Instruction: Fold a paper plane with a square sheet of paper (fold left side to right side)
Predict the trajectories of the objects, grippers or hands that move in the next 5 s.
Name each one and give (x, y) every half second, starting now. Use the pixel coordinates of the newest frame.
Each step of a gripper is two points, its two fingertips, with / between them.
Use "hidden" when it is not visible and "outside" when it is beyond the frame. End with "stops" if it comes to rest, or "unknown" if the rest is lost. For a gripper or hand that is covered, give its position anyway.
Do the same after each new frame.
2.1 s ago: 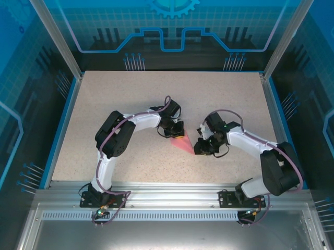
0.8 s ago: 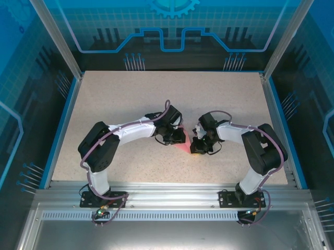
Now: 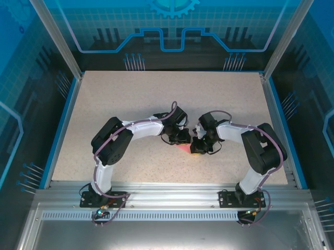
pink folded paper: (180, 137) (180, 137) (180, 137) (180, 137) (180, 137) (181, 137) (181, 137) (182, 137) (181, 137) (178, 111) (177, 113)
robot's left gripper: (187, 144)/(189, 143) (186, 144)/(188, 144) (181, 138)/(182, 138) (175, 133)/(176, 132) (170, 128)/(171, 128) (158, 124)/(162, 122) (166, 131)/(172, 128) (177, 132)/(182, 129) (180, 126)/(181, 126) (175, 103)/(175, 103) (175, 106)/(176, 106)
robot's right gripper: (192, 154)/(193, 154) (192, 154)/(193, 154) (192, 154)/(193, 154) (192, 154)/(193, 154) (192, 154)/(193, 154) (191, 152)/(194, 153) (196, 135)/(205, 136) (196, 140)/(204, 141) (199, 128)/(208, 133) (197, 117)/(201, 118) (184, 123)/(185, 122)

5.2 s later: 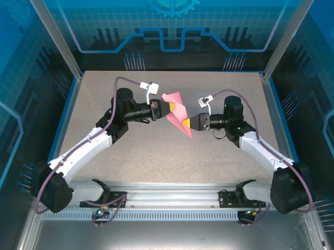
pink folded paper: (177, 113) (177, 115) (177, 117) (182, 118) (187, 119) (190, 129) (191, 135) (191, 137) (190, 139) (190, 139) (188, 139)
robot's left gripper: (174, 105)/(175, 105) (175, 106)/(176, 106) (176, 110)/(177, 110) (176, 111)/(178, 112) (142, 111)/(153, 112) (127, 118)/(140, 117) (129, 125)/(142, 124) (167, 136)/(178, 135) (174, 140)/(189, 138) (177, 141)/(188, 139) (178, 141)/(186, 140)
robot's right gripper: (183, 123)/(185, 122) (183, 125)/(184, 125) (185, 125)/(185, 125) (185, 126)/(186, 126) (193, 128)/(193, 128) (197, 133)/(198, 132) (184, 148)/(193, 138) (201, 137)/(215, 137) (206, 140)/(218, 142) stops

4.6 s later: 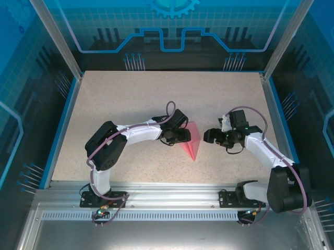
pink folded paper: (190, 139) (187, 140) (185, 140) (183, 141) (182, 139) stops
robot's left gripper: (178, 141)/(187, 139) (177, 142)/(184, 141) (173, 143)/(177, 143) (173, 143)/(177, 143) (167, 137)/(175, 135) (168, 135)/(175, 133) (176, 146)/(181, 144) (177, 146)/(181, 145) (177, 146)/(181, 144) (177, 144)/(182, 143) (179, 150)/(187, 152)
robot's right gripper: (205, 139)/(216, 142) (204, 139)/(215, 143) (198, 141)/(206, 145) (188, 140)/(194, 144) (186, 143)/(186, 143) (185, 142)/(186, 142) (183, 142)/(185, 143) (183, 139)/(187, 141) (185, 140)/(188, 142) (189, 141)/(189, 141) (189, 142)/(189, 142)

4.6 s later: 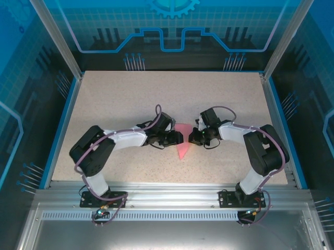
robot's left gripper: (176, 143)/(182, 141) (178, 151)/(187, 153) (180, 151)/(189, 153) (178, 151)/(187, 153) (176, 152)/(185, 155) (172, 150)/(182, 154) (176, 151)/(186, 157) (179, 149)/(187, 155) (179, 150)/(186, 155) (180, 151)/(185, 155) (179, 152)/(183, 154)
robot's right gripper: (189, 142)/(189, 142) (189, 142)/(189, 142) (188, 142)/(189, 142) (185, 139)/(189, 141) (184, 134)/(188, 136) (185, 129)/(185, 129) (187, 131)/(187, 131) (187, 131)/(187, 131) stops

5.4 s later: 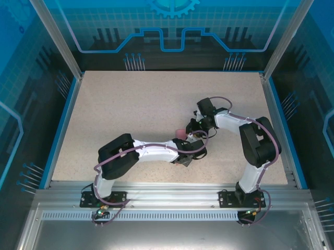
pink folded paper: (183, 144) (179, 142) (177, 141) stops
robot's left gripper: (180, 153)/(182, 154) (178, 153)/(180, 154) (172, 151)/(173, 151) (174, 148)/(175, 148) (175, 150)/(176, 150) (177, 148)/(177, 148) (177, 148)/(179, 147) (173, 148)/(178, 146) (167, 141)/(172, 139) (172, 137)/(176, 135) (173, 137)/(176, 136)
robot's right gripper: (187, 134)/(190, 135) (190, 127)/(196, 130) (192, 134)/(199, 137) (181, 139)/(188, 141) (179, 136)/(186, 139) stops

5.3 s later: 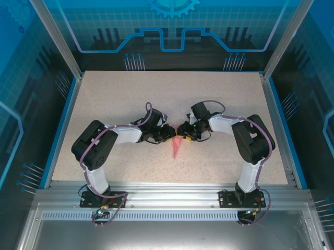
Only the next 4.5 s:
robot's left gripper: (173, 137)/(176, 136) (172, 139)/(174, 138) (172, 137)/(175, 135) (173, 137)/(177, 134) (174, 135)/(179, 133) (174, 141)/(180, 139) (176, 141)/(179, 140) (178, 140)/(180, 139) stops
robot's right gripper: (178, 135)/(184, 138) (180, 135)/(187, 138) (181, 136)/(186, 138) (181, 136)/(186, 138) (181, 136)/(186, 138) (181, 136)/(186, 138) (181, 136)/(186, 138) (182, 135)/(188, 137) (186, 133)/(193, 136) (185, 140)/(191, 139)

